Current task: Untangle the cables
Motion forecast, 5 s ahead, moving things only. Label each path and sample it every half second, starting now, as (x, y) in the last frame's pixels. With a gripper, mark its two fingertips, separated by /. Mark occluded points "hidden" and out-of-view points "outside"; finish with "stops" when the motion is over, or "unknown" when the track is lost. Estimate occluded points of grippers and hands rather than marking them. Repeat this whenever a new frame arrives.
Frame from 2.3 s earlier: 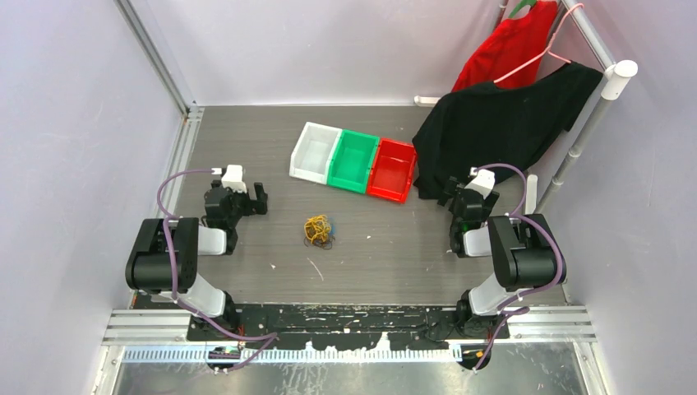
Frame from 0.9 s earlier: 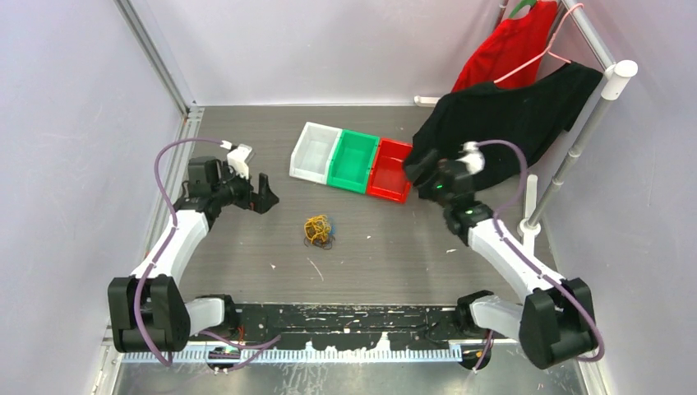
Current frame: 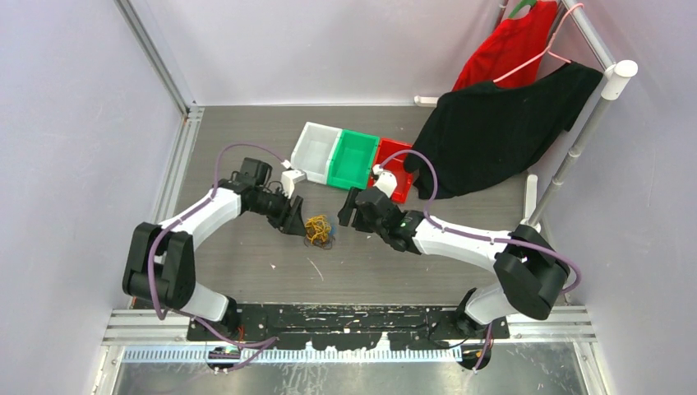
long yellow cable: (317, 228) (316, 227) (313, 227) (306, 231) (307, 230) (304, 213) (295, 181) (275, 148) (242, 105) (216, 87) (245, 83)
blue cable: (327, 231) (326, 231) (322, 230) (313, 237) (311, 240) (312, 228) (319, 222) (324, 232) stops
robot's left gripper: (299, 226)/(306, 232) (305, 224)/(309, 227) (304, 220)/(305, 220) (300, 219)/(300, 220) (302, 214)/(302, 214) (299, 191)/(299, 192) (279, 144)/(279, 144) (241, 83)/(242, 84) outside outside outside
robot's right gripper: (340, 214)/(362, 218) (343, 215)/(364, 218) (336, 217)/(359, 218) (311, 219)/(336, 215) (298, 215)/(322, 211) (295, 213)/(319, 211) (306, 214)/(329, 215) (316, 229)/(339, 231) (316, 230)/(339, 233) (316, 230)/(340, 233) (315, 225)/(344, 225)

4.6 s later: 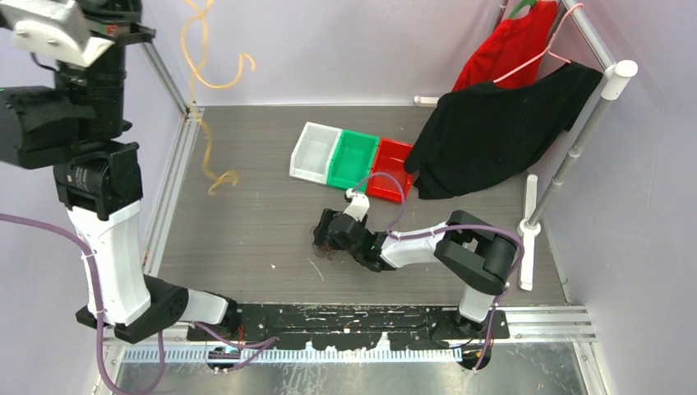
long yellow cable: (210, 85) (255, 86) (271, 155) (269, 144) (268, 159) (270, 152) (273, 132) (309, 104) (362, 107) (357, 112) (360, 126)
white bin: (315, 153) (315, 153) (315, 153) (315, 153) (307, 159) (283, 172) (274, 177) stops
green bin: (353, 161) (353, 161) (353, 161) (353, 162) (346, 164) (324, 173) (316, 177) stops
red bin: (392, 170) (392, 170) (392, 170) (392, 170) (387, 170) (365, 174) (357, 178) stops
robot's left gripper: outside (197, 13)/(199, 14) (242, 74)/(243, 75) (235, 95)/(236, 96) (235, 99)/(236, 99) (234, 96)/(235, 97) (234, 78)/(235, 79) (260, 25)/(261, 26) (333, 26)/(334, 27) (337, 26)/(338, 27) (341, 44)/(342, 45)
robot's right gripper: (316, 231)/(341, 233) (313, 216)/(343, 214) (333, 168)/(364, 171) (355, 167)/(381, 167) (366, 169)/(372, 169) (341, 178)/(348, 178) (324, 172)/(351, 175) (341, 157)/(368, 165) (368, 163)/(395, 173) (380, 170)/(404, 181) (382, 172)/(405, 184)

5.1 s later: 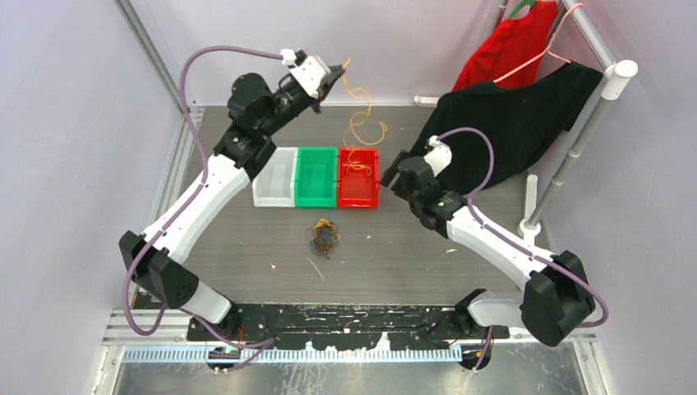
long yellow cable: (360, 129) (351, 160) (360, 176) (359, 180) (362, 186) (362, 189) (361, 187) (361, 184) (362, 181) (355, 178) (355, 182)
robot's left gripper: (343, 67)/(344, 68) (342, 103)/(343, 103) (363, 129)/(363, 130) (356, 134)/(356, 135) (353, 165)/(353, 166) (343, 156)/(352, 175) (318, 149)/(330, 165) (296, 154)/(310, 170) (275, 153)/(290, 168) (270, 158)/(285, 173) (270, 161)/(284, 176)
robot's right gripper: (387, 172)/(410, 184) (397, 176)/(418, 189) (405, 173)/(426, 187) (408, 177)/(428, 190) (392, 187)/(411, 199) (387, 189)/(405, 201) (379, 206)/(395, 214) (385, 211)/(387, 211) (387, 185)/(387, 185) (358, 162)/(359, 162) (356, 171)/(356, 171)

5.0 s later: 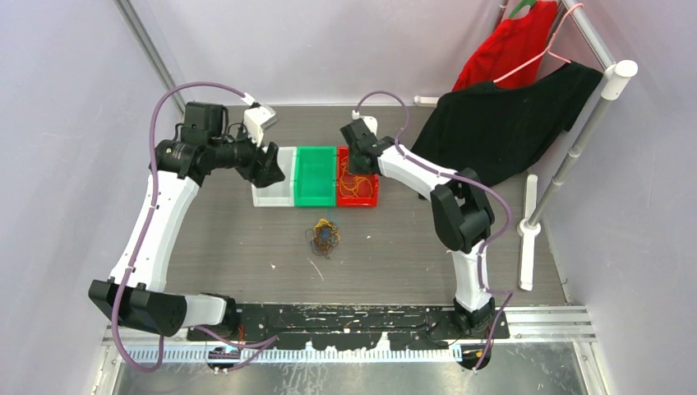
brown cable: (322, 240) (322, 240) (322, 240) (322, 240) (322, 240) (322, 240) (319, 243) (310, 247) (308, 251) (306, 255) (308, 259)
blue cable: (326, 234) (326, 234) (326, 234) (326, 234) (326, 234) (325, 234) (321, 238) (313, 242) (309, 247) (306, 252) (308, 256)
short yellow cable: (326, 231) (326, 231) (326, 231) (326, 231) (326, 231) (325, 232) (323, 233) (315, 234) (310, 240) (306, 245) (307, 247)
robot's left gripper: (270, 161)/(284, 176) (268, 164)/(282, 179) (266, 163)/(281, 179) (263, 161)/(278, 177) (256, 161)/(273, 175) (259, 181)/(272, 191) (266, 204)/(275, 211) (281, 225)/(287, 232) (292, 230)/(298, 237) stops
robot's right gripper: (356, 171)/(356, 171) (358, 176)/(359, 176) (352, 160)/(369, 159) (349, 168)/(367, 167) (345, 161)/(370, 160) (319, 223)/(336, 217) (325, 224)/(326, 224) (315, 221)/(316, 221) (307, 229)/(307, 229) stops

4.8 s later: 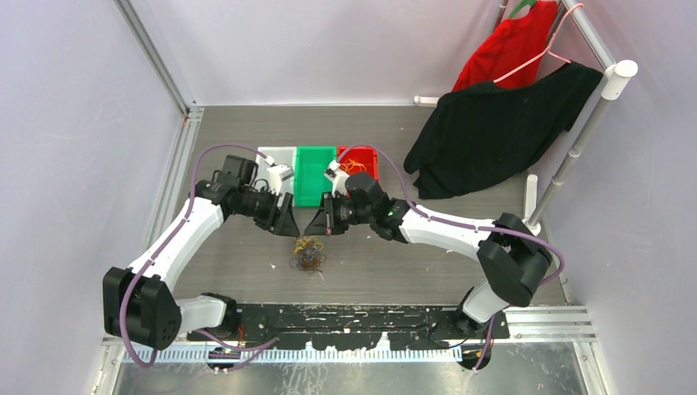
brown cable: (308, 259) (308, 260) (311, 261) (313, 261) (318, 259) (321, 259) (323, 257) (315, 250) (300, 237) (298, 230) (290, 203)
short yellow cable: (307, 247) (307, 248) (308, 250) (309, 248) (316, 248) (319, 248) (323, 247) (321, 244) (313, 246) (317, 249) (311, 253)
robot's left gripper: (287, 227)/(299, 233) (291, 231)/(299, 234) (299, 237)/(308, 239) (303, 232)/(303, 232) (294, 232)/(304, 240) (308, 247)/(312, 253) (304, 240)/(304, 241) (294, 210)/(295, 210) (287, 196)/(287, 197) (280, 176)/(281, 177) (268, 126)/(269, 127)
robot's right gripper: (306, 232)/(306, 232) (309, 235)/(310, 235) (319, 238)/(319, 238) (324, 239)/(324, 239) (335, 242)/(335, 242) (341, 243)/(341, 243) (347, 240)/(347, 240) (348, 238)/(351, 237) (316, 223)/(338, 206) (281, 227)/(297, 210) (277, 231)/(291, 221)

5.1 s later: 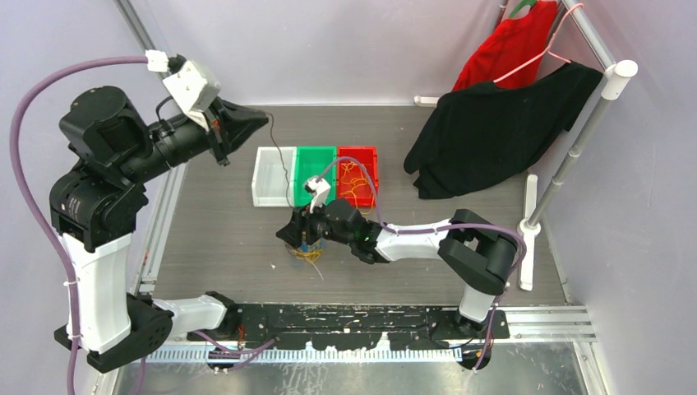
brown cable: (288, 196) (257, 148) (241, 122) (245, 159) (258, 221) (272, 249) (279, 265) (280, 267) (278, 265) (271, 263) (262, 263)
short yellow cable: (309, 254) (306, 257) (306, 256) (309, 255) (308, 256) (302, 254) (298, 254) (299, 256) (299, 254) (294, 251) (291, 250)
robot's left gripper: (266, 114)/(267, 115) (192, 8)/(193, 9) outside outside (230, 158)/(230, 158) (260, 217)/(268, 243) (286, 220)/(292, 238) (283, 233)/(285, 246) (283, 237)/(283, 238) (278, 230)/(278, 230) (274, 227)/(274, 228)
robot's right gripper: (277, 233)/(291, 224) (286, 239)/(300, 233) (287, 239)/(303, 233) (297, 246)/(318, 239) (307, 240)/(320, 236) (303, 236)/(304, 235) (291, 232)/(293, 231) (293, 232)/(295, 232) (301, 232)/(302, 232) (308, 227)/(311, 227) (323, 234)/(335, 233)

